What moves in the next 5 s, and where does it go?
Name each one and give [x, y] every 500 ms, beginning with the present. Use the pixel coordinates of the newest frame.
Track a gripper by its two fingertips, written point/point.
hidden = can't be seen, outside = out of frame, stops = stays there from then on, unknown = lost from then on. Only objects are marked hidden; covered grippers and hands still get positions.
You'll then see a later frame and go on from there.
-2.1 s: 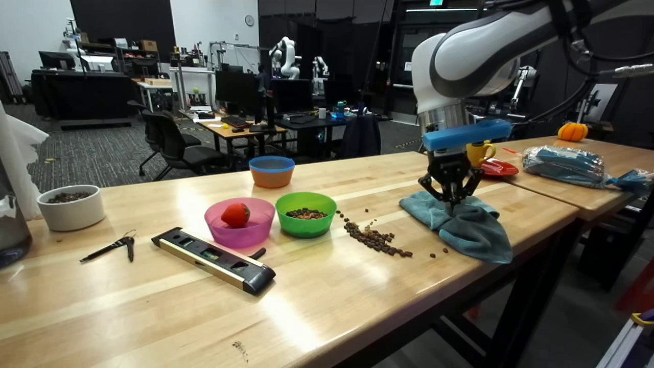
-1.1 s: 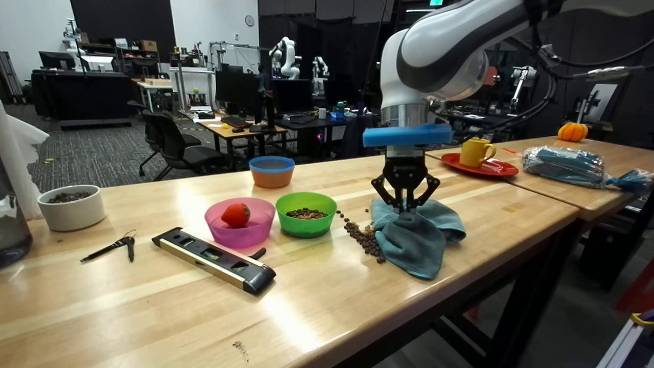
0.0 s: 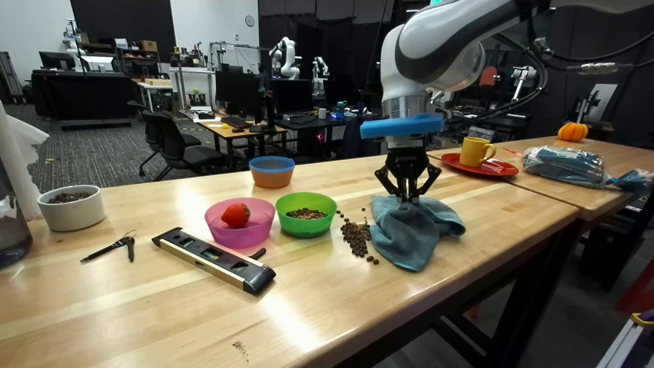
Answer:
teal cloth: [411, 229] [433, 214] [445, 200] [449, 186] [437, 174] [426, 167] [419, 167] [415, 168] [405, 169] [395, 171] [389, 174]
gripper: [411, 217]/[407, 217] [435, 191]/[432, 191] [448, 177]/[445, 177] [454, 160]/[451, 161] [435, 152]/[433, 153] [425, 146]/[423, 147] [414, 153]/[412, 153] [403, 158]/[401, 158] [385, 168]/[383, 168] [371, 180]/[369, 180] [365, 184]/[363, 185]

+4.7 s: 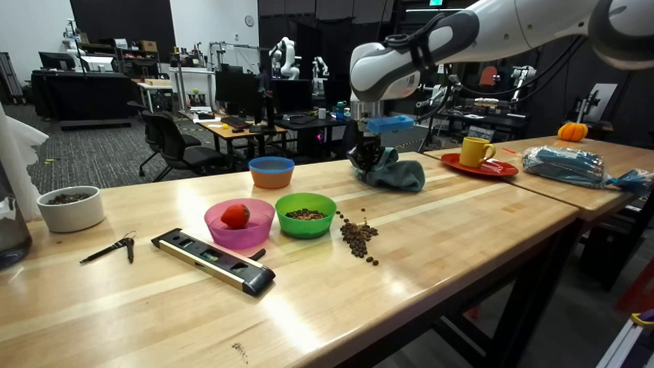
teal cloth: [391, 172] [387, 176] [384, 183] [376, 192] [368, 200] [366, 201] stops
gripper: [367, 181]/[365, 182] [365, 188]/[363, 188] [364, 199]/[362, 199] [354, 208]/[352, 209] [341, 218]/[340, 219] [339, 220]/[338, 221] [341, 219]/[339, 221] [346, 219]/[345, 221] [356, 220]/[356, 221] [362, 222]/[362, 224] [364, 221]/[364, 223]

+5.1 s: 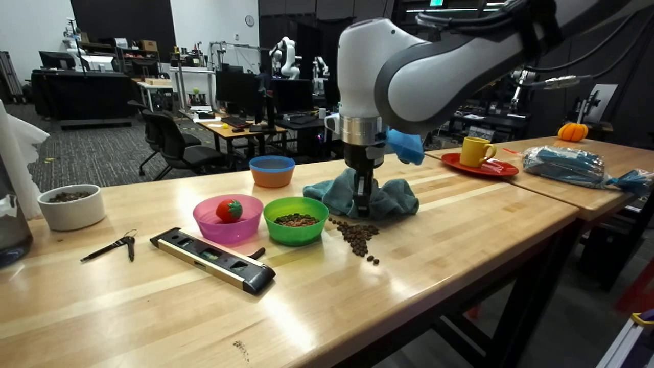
teal cloth: [363, 196] [370, 190] [388, 195] [402, 213] [398, 227] [378, 229] [378, 220] [393, 201] [408, 183] [429, 167] [451, 151]
pile of coffee beans: [358, 237] [358, 237] [358, 237] [356, 237] [353, 238] [347, 240] stops
gripper: [364, 215]/[363, 217] [378, 194]/[377, 196] [388, 193]/[386, 194] [391, 211]/[388, 212] [359, 222]/[355, 223] [336, 205]/[333, 205] [347, 194]/[343, 194] [384, 177]/[380, 177] [404, 148]/[400, 148] [417, 119]/[414, 119] [448, 114]/[444, 114]

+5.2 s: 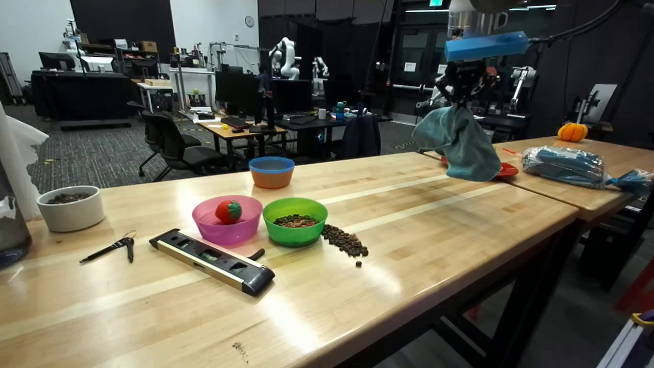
teal cloth: [460, 144] [469, 156] [477, 168] [487, 178] [503, 184] [507, 185] stops
gripper: [461, 117]/[458, 118] [473, 136]/[471, 136] [472, 147]/[470, 147] [494, 157]/[491, 157] [511, 165]/[509, 164] [519, 164]/[516, 164] [525, 164]/[510, 162] [537, 154]/[504, 150] [530, 146]/[493, 141] [504, 141]/[469, 139] [481, 139]/[451, 142]

